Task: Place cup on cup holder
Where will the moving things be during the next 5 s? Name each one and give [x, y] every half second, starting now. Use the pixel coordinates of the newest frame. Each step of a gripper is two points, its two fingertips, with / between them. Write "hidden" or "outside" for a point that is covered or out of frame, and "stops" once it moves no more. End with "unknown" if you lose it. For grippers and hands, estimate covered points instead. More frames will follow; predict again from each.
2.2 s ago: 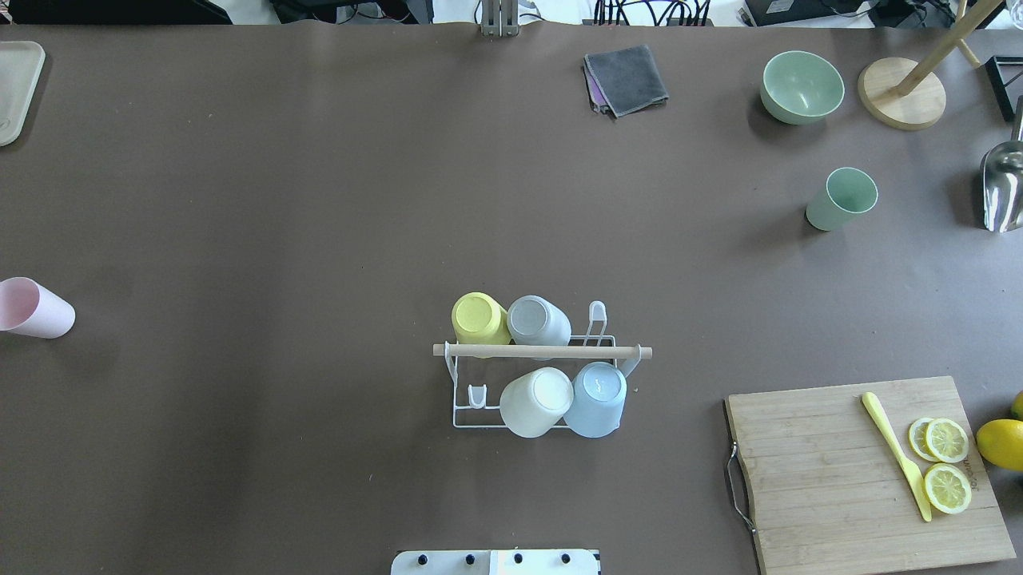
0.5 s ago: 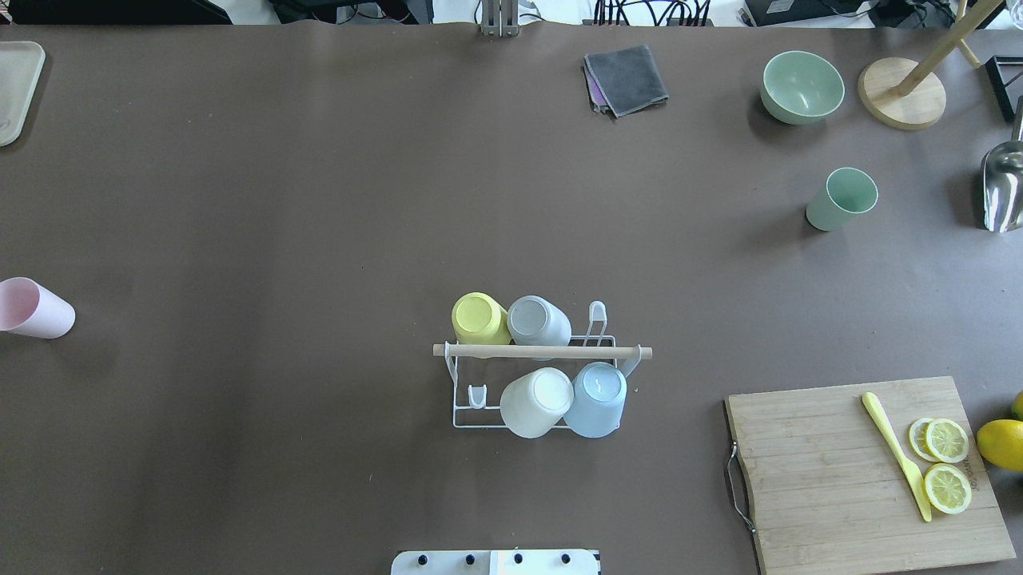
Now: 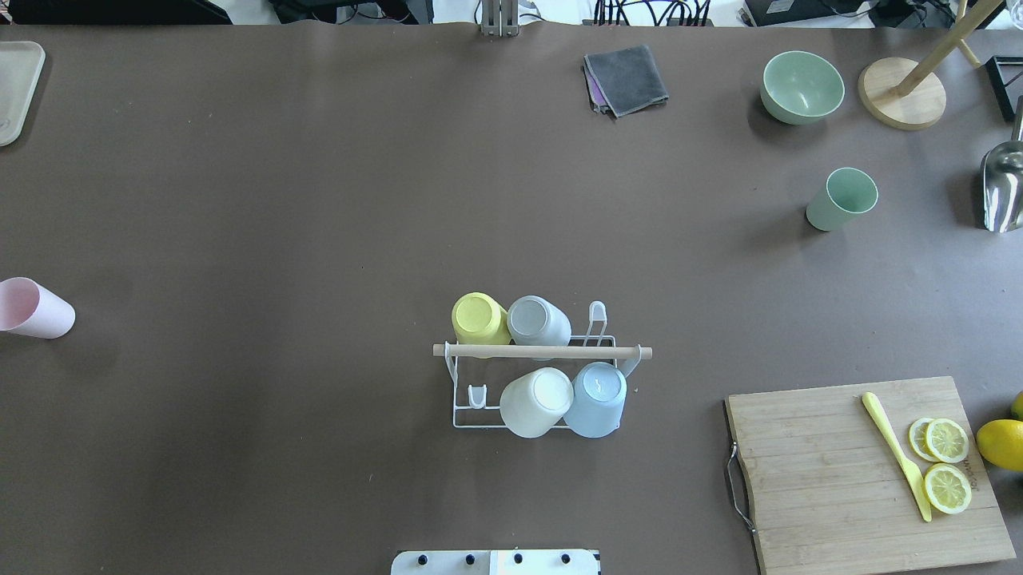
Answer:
robot's left gripper: outside outside outside [23, 203]/[14, 265] [71, 257]/[50, 313] [71, 271]/[49, 327] [58, 273]/[37, 329] [41, 282]/[20, 337] [30, 288]/[9, 343] [31, 285]/[12, 339] [30, 274]/[18, 315]
robot's right gripper: outside outside outside outside [1008, 162]/outside [945, 150]/[1012, 128] [881, 149]/[946, 116] [840, 161]/[900, 122] [848, 173]/[892, 123] [833, 173]/[865, 125] [804, 187]/[833, 141]

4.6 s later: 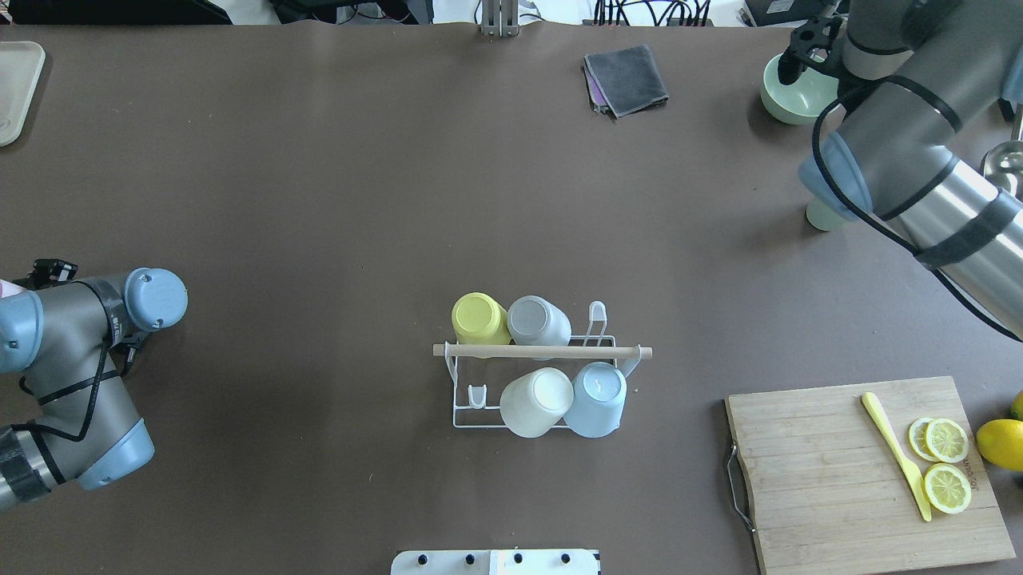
pink cup: [16, 308] hidden hidden hidden hidden [118, 172] [225, 211] [239, 210] [299, 222] [389, 295] [439, 352]
robot's left gripper: [33, 282]/[16, 334] [27, 271]/[15, 313] [18, 238]/[12, 281] [39, 178]/[40, 225] [63, 152]/[66, 202] [125, 148]/[139, 196] [219, 184]/[229, 228] [276, 191]/[287, 239] [356, 199]/[361, 257] [433, 272]/[433, 339] [490, 332]/[489, 399]
robot's right gripper: [821, 173]/[853, 126] [800, 189]/[827, 143] [807, 190]/[824, 140] [808, 200]/[815, 150] [813, 203]/[815, 154] [821, 205]/[817, 159] [828, 210]/[822, 167] [839, 216]/[831, 174] [843, 224]/[837, 182] [847, 223]/[841, 184] [847, 215]/[842, 184]

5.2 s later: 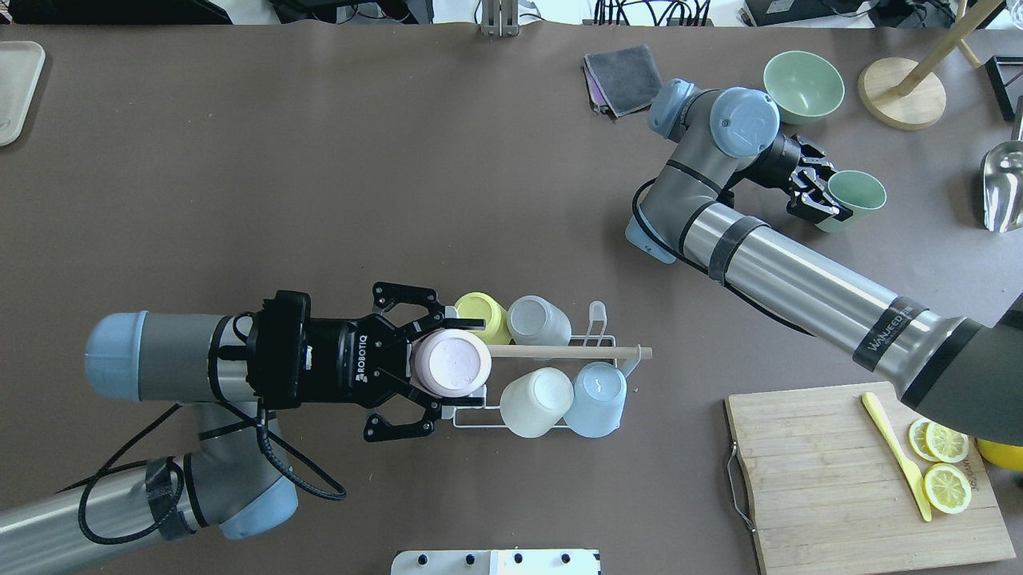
pink cup: [451, 364] [469, 396] [475, 412] stops
mint green cup: [850, 200] [847, 169] [830, 149] hidden [743, 131] [714, 120] [684, 111] [650, 109] [623, 163] [645, 202] [650, 217]
robot's left gripper: [495, 345]/[494, 409] [506, 368]/[504, 429] [509, 381]/[506, 442] [511, 382]/[508, 442] [506, 365]/[503, 446] [501, 350]/[501, 432] [471, 297]/[476, 377] [385, 227]/[397, 298] [272, 195]/[295, 253] [101, 166]/[143, 216] outside
robot's right gripper: [846, 208]/[841, 176] [842, 182]/[835, 146] [805, 162]/[804, 124] [787, 153]/[792, 115] [740, 152]/[753, 116] [703, 142]/[720, 108] [689, 130]/[707, 96] [653, 130]/[672, 94] [617, 190]/[634, 151] [644, 232]/[654, 189] [649, 244]/[656, 196]

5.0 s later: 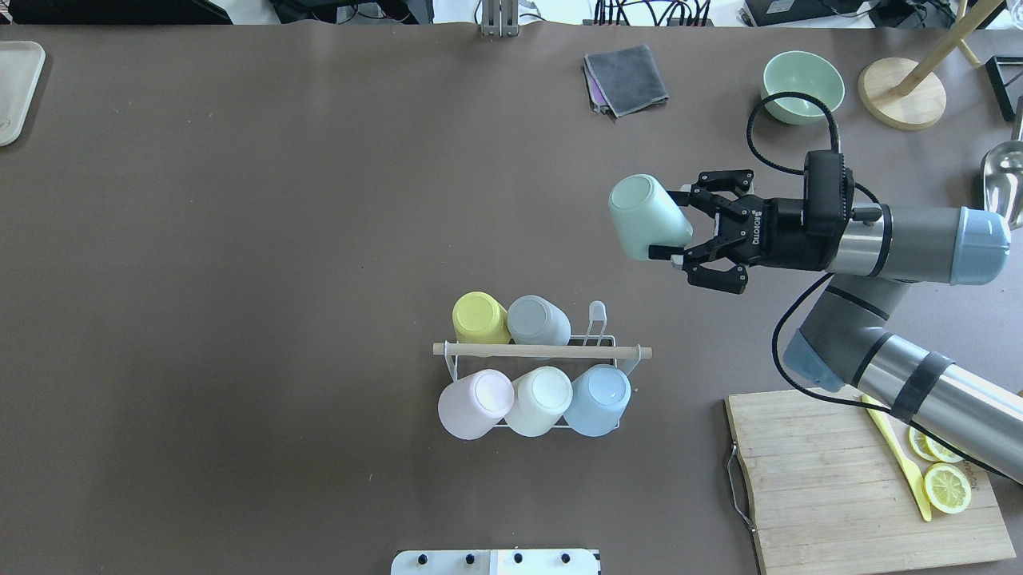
mint green cup: [651, 219] [629, 238] [613, 251] [601, 273] [603, 280] [605, 290] [607, 293] [597, 305] stops
robot's right gripper: [647, 247]/[653, 199] [626, 266]/[631, 216] [611, 281]/[615, 230] [601, 301]/[603, 249] [602, 308]/[604, 257] [602, 321]/[604, 270] [605, 320]/[606, 268] [617, 337]/[619, 268] [625, 326]/[627, 258] [652, 309]/[653, 242] [724, 275]/[725, 216]

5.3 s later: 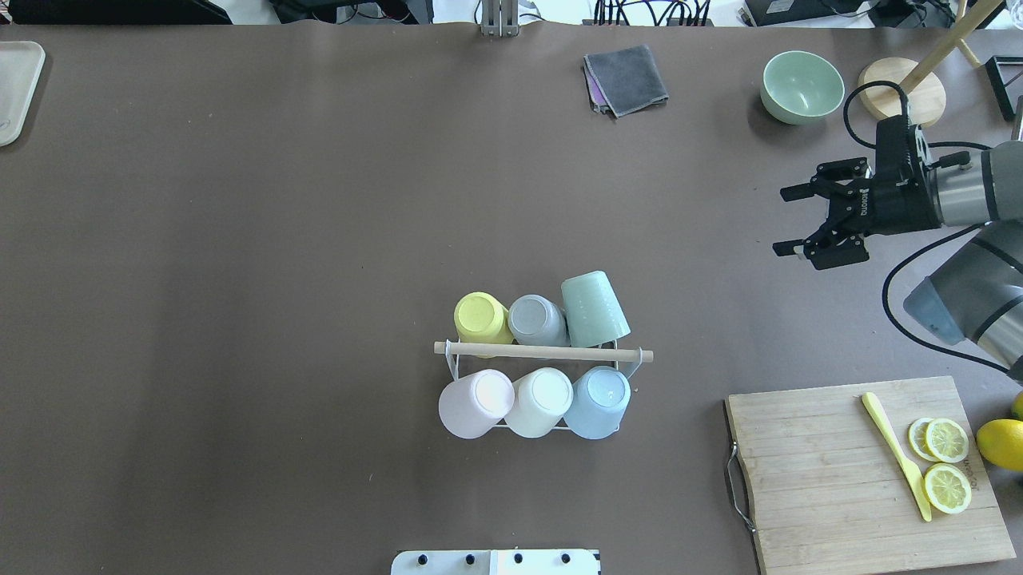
robot's right gripper: [770, 249]/[777, 198] [847, 204]/[872, 168] [961, 164]/[1005, 147] outside outside outside outside outside outside stops

